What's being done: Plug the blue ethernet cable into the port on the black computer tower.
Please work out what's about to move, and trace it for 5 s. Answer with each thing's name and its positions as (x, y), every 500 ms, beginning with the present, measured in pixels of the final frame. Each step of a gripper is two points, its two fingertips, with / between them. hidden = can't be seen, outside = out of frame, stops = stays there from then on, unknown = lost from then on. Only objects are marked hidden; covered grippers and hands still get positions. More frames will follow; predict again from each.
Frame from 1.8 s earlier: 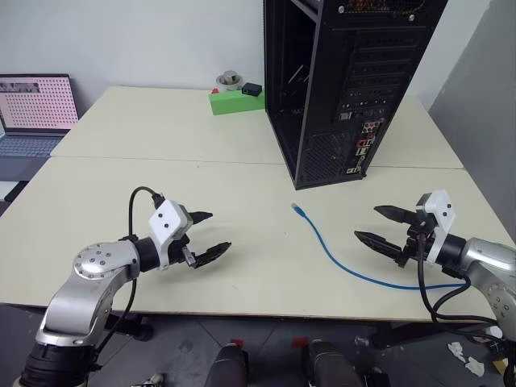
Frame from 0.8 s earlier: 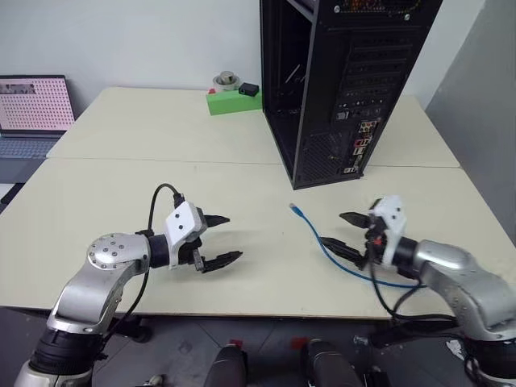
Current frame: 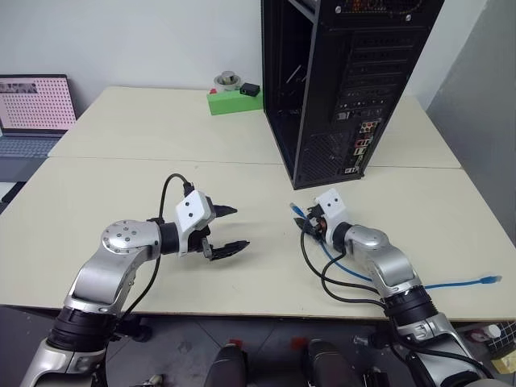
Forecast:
blue ethernet cable: (377, 282) (379, 285) (373, 290) (373, 291) (373, 291) (376, 297) (378, 296) (379, 291) (379, 290) (384, 290) (403, 269)
left gripper: (238, 210)/(250, 242) (239, 208)/(250, 238) (259, 223)/(260, 259) (260, 232)/(261, 252) (262, 240)/(262, 246) (271, 239)/(269, 246) (275, 232)/(272, 241) (275, 226)/(272, 235) (275, 225)/(272, 235) (268, 220)/(269, 241) (274, 194)/(286, 216)
right gripper: (305, 214)/(293, 219) (296, 219)/(292, 223) (275, 240)/(273, 247) (275, 240)/(273, 247) (274, 240)/(273, 247) (291, 232)/(285, 253) (292, 228)/(282, 250) (286, 230)/(279, 242) (285, 232)/(281, 239) (298, 223)/(294, 229) (341, 178)/(337, 182)

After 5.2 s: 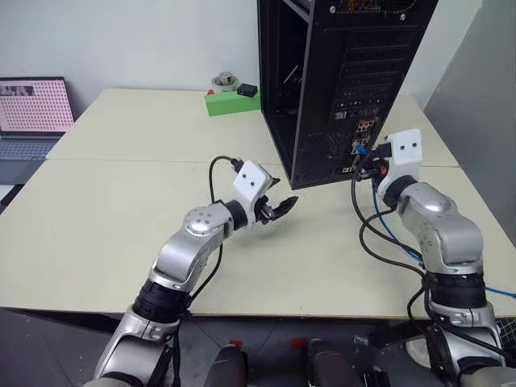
left gripper: (281, 179)/(298, 196) (289, 173)/(311, 193) (291, 174)/(313, 192) (293, 175)/(315, 194) (294, 177)/(315, 196) (294, 178)/(315, 198) stops

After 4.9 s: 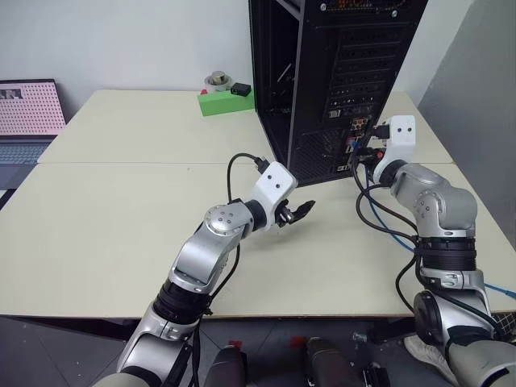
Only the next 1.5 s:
right gripper: (360, 143)/(354, 148) (356, 141)/(351, 146) (353, 140)/(346, 145) (375, 149)/(351, 158)

